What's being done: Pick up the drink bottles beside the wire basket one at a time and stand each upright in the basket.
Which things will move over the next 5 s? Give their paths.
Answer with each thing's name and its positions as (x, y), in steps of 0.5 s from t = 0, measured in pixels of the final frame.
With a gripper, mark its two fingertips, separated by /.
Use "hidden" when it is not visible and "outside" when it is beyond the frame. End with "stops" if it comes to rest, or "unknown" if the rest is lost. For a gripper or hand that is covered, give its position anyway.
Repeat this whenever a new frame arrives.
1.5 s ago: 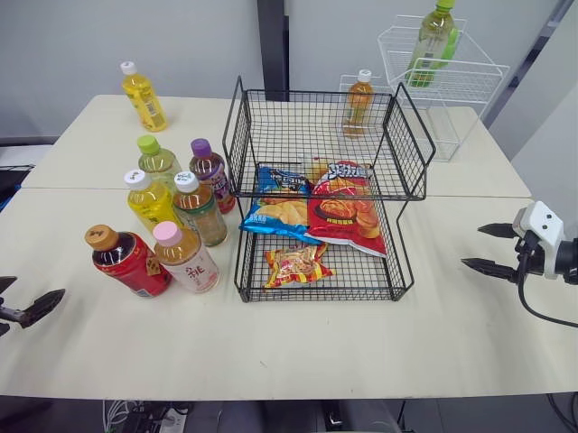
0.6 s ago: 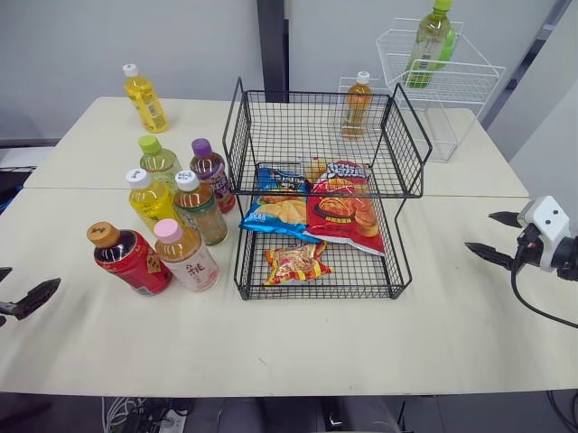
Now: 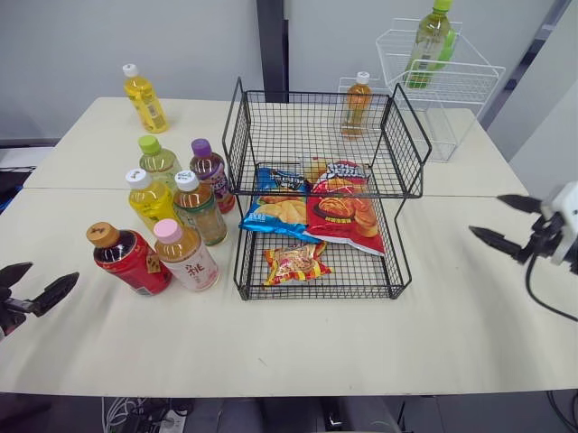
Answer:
red-label tea bottle: (132, 261) (133, 258) (135, 256) (135, 256) (135, 256) (114, 227) (160, 80) (312, 39) (366, 69) (385, 99) (382, 98)
yellow bottle with white cap: (156, 207) (158, 206) (161, 204) (161, 204) (161, 204) (163, 202) (179, 198) (175, 200) (172, 201) stops
pale green bottle with green cap: (163, 170) (166, 169) (168, 168) (168, 168) (168, 168) (171, 166) (188, 162) (183, 164) (180, 165) stops
pink peach drink bottle: (187, 257) (188, 256) (190, 254) (190, 254) (190, 254) (191, 254) (204, 248) (201, 251) hidden hidden hidden
dark-green-label tea bottle with white cap: (200, 210) (201, 209) (203, 208) (203, 208) (203, 208) (205, 207) (220, 203) (215, 205) hidden hidden hidden
purple iced tea bottle: (213, 177) (215, 176) (217, 176) (217, 176) (217, 176) (219, 174) (235, 171) (229, 172) hidden hidden hidden
left gripper: (33, 262)/(79, 272) (39, 257)/(89, 270) (44, 252)/(98, 267) (74, 218)/(126, 229) (100, 218)/(134, 223) (79, 180)/(112, 190) (130, 34)/(162, 36) (312, 0)/(339, 0) (375, 22)/(397, 29) (366, 43)/(388, 60) (221, 44)/(253, 66)
right gripper: (496, 197)/(468, 226) (424, 184)/(414, 230) (352, 170)/(359, 233) (348, 172)/(355, 234) (349, 175)/(356, 237) (360, 154)/(359, 217) (408, 144)/(388, 202) (443, 145)/(409, 196) (455, 138)/(414, 185) (454, 130)/(409, 176) (418, 132)/(384, 184)

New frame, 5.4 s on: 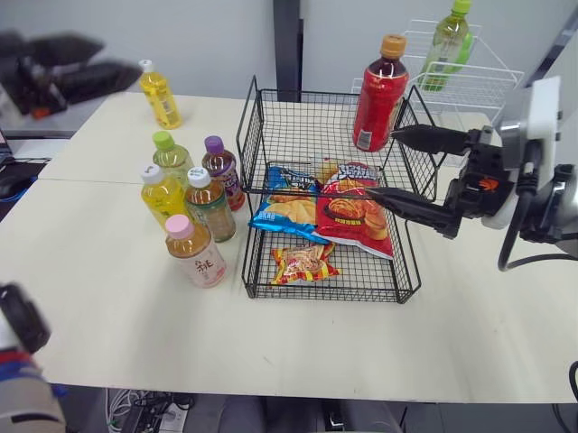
red-label tea bottle: (380, 97) (387, 100) (389, 100) (387, 99) (388, 99) (395, 99) (395, 97) (394, 96) stops
yellow bottle with white cap: (168, 202) (176, 199) (178, 198) (175, 198) (167, 198) (154, 185) (227, 139) (301, 93) (346, 75) (349, 91) (348, 92)
pale green bottle with green cap: (175, 166) (184, 164) (186, 164) (184, 164) (185, 164) (189, 163) hidden hidden hidden hidden (184, 162)
pink peach drink bottle: (195, 253) (202, 249) stops
dark-green-label tea bottle with white cap: (210, 206) (217, 203) stops
purple iced tea bottle: (223, 174) (230, 172) (232, 172) (230, 172) (231, 172) (235, 170) (234, 169) stops
left gripper: (105, 44)/(144, 70) (101, 120)/(140, 138) (118, 160)/(156, 171) (151, 157)/(181, 166) (147, 158)/(170, 165) (133, 136)/(157, 145) (218, 84)/(240, 92) (303, 31)/(322, 39) (355, 12)/(372, 21) (346, 17)/(368, 33) (260, 0)/(293, 26)
right gripper: (390, 134)/(364, 189) (350, 160)/(336, 216) (325, 175)/(318, 233) (324, 174)/(317, 233) (341, 164)/(329, 222) (407, 137)/(380, 189) (426, 139)/(391, 188) (444, 141)/(402, 187) (456, 140)/(408, 182) (457, 131)/(407, 173) (449, 123)/(403, 168)

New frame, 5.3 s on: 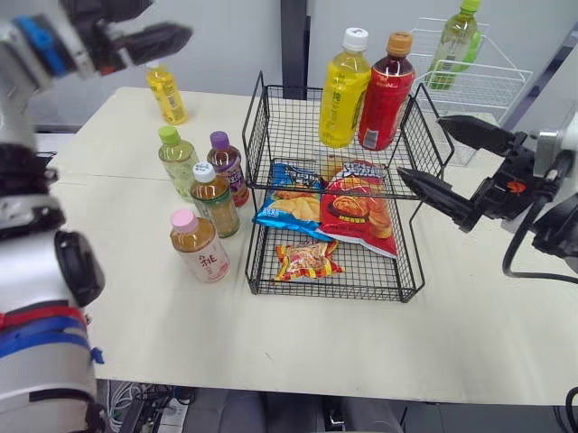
red-label tea bottle: (387, 95) (394, 97) (396, 98) (395, 98) (394, 98) (394, 97) (394, 97) (394, 96) stops
yellow bottle with white cap: (344, 92) (352, 93) (355, 94) stops
pale green bottle with green cap: (180, 163) (188, 162) (191, 162) (190, 162) (189, 162) (188, 162) (197, 152) (236, 99) (275, 46) (298, 47) (311, 86)
left gripper: (155, 0)/(192, 32) (65, 167)/(109, 183) (56, 207)/(103, 216) (96, 178)/(136, 186) (137, 150)/(168, 156) (170, 126)/(195, 132) (184, 116)/(205, 122) (229, 68)/(250, 71) (273, 19)/(295, 20) (298, 8)/(320, 14) (311, 22)/(331, 37)
right gripper: (437, 121)/(396, 169) (407, 144)/(385, 198) (386, 166)/(375, 226) (385, 162)/(372, 220) (384, 158)/(368, 215) (383, 155)/(365, 210) (384, 155)/(365, 209) (397, 149)/(373, 198) (409, 143)/(380, 187) (423, 135)/(389, 178) (437, 124)/(400, 169)

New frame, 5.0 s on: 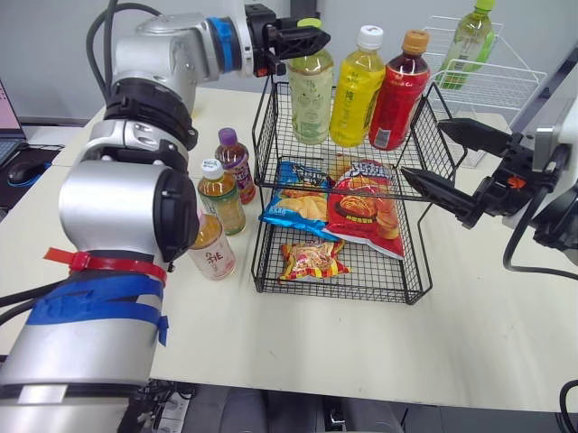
pale green bottle with green cap: (311, 86) (313, 87) (315, 88) (317, 90) (318, 91) (319, 91) (321, 90) (327, 90) (321, 88) (315, 88) (315, 88)
pink peach drink bottle: (208, 244) (207, 244) (208, 243) (209, 242) (209, 242) (205, 242) (204, 211) (246, 93) (367, 110) (397, 122) (397, 119)
left gripper: (311, 22)/(331, 37) (296, 11)/(325, 34) (252, 72)/(284, 95) (207, 134)/(244, 155) (174, 184)/(212, 204) (189, 189)/(216, 204) (201, 154)/(221, 164) (246, 5)/(270, 11) (392, 35)/(413, 55) (423, 53)/(448, 84) (397, 42)/(425, 83)
right gripper: (437, 124)/(400, 169) (435, 125)/(399, 170) (411, 143)/(390, 197) (386, 161)/(380, 223) (367, 175)/(372, 242) (369, 169)/(369, 235) (378, 167)/(372, 230) (410, 176)/(389, 233) (425, 168)/(393, 221) (441, 161)/(402, 209) (455, 155)/(413, 201)

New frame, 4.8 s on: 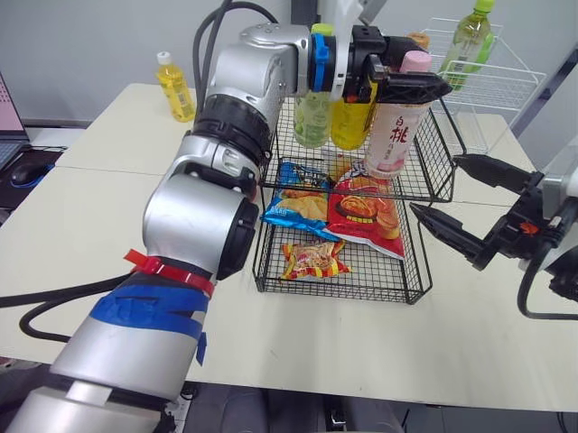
dark-green-label tea bottle with white cap: hidden hidden (221, 199) (223, 199) (230, 198) (227, 198) (223, 199) (190, 109) (279, 48) (352, 90) (357, 114)
left gripper: (422, 46)/(453, 88) (360, 35)/(382, 76) (275, 43)/(294, 80) (138, 120)/(171, 146) (146, 167)/(180, 184) (173, 164)/(202, 178) (200, 162)/(224, 171) (172, 42)/(195, 50) (280, 0)/(304, 2) (370, 23)/(391, 40) (372, 42)/(392, 68)
right gripper: (452, 159)/(409, 204) (460, 150)/(419, 198) (451, 148)/(416, 200) (382, 170)/(368, 232) (355, 189)/(342, 247) (357, 187)/(339, 244) (358, 184)/(337, 241) (374, 176)/(352, 236) (398, 165)/(372, 224) (418, 161)/(385, 214) (430, 156)/(391, 206)

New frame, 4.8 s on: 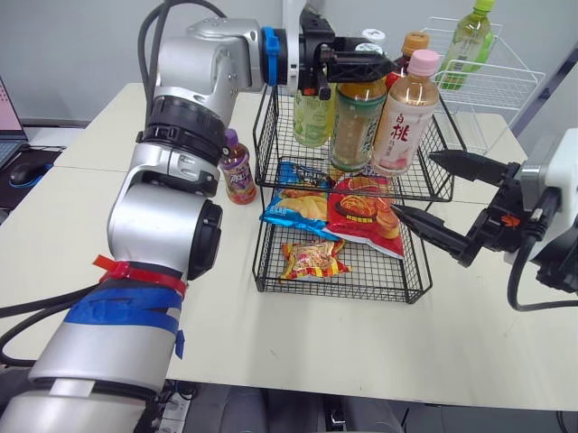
purple iced tea bottle: (236, 167) (236, 167) (235, 167) (235, 168) (239, 167) (242, 167) (239, 167) (226, 158) (201, 133) (221, 66) (275, 50)
left gripper: (377, 43)/(397, 66) (366, 39)/(384, 71) (323, 37)/(340, 74) (208, 74)/(234, 103) (140, 138)/(175, 157) (181, 141)/(217, 156) (210, 125)/(241, 136) (215, 111)/(241, 119) (189, 79)/(213, 89) (207, 26)/(232, 31) (275, 0)/(298, 0)
right gripper: (428, 155)/(390, 207) (432, 156)/(393, 206) (432, 152)/(394, 204) (401, 165)/(375, 226) (353, 193)/(337, 255) (344, 190)/(320, 242) (346, 190)/(318, 240) (350, 185)/(323, 235) (361, 175)/(332, 226) (380, 159)/(350, 213) (397, 148)/(364, 200)

